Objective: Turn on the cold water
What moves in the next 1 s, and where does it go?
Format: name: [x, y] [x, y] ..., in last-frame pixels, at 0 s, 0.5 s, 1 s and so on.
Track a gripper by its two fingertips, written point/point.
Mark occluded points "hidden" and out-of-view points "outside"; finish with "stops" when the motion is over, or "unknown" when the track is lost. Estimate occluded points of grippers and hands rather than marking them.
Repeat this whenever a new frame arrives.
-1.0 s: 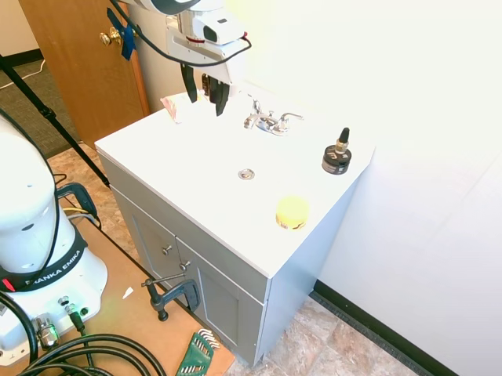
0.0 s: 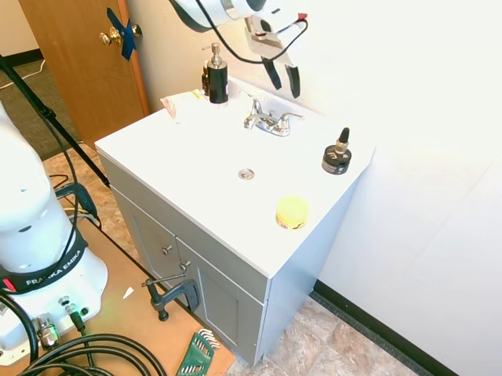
gripper: [294, 91]/[277, 82] [310, 106]/[294, 98] [308, 120]/[292, 111]

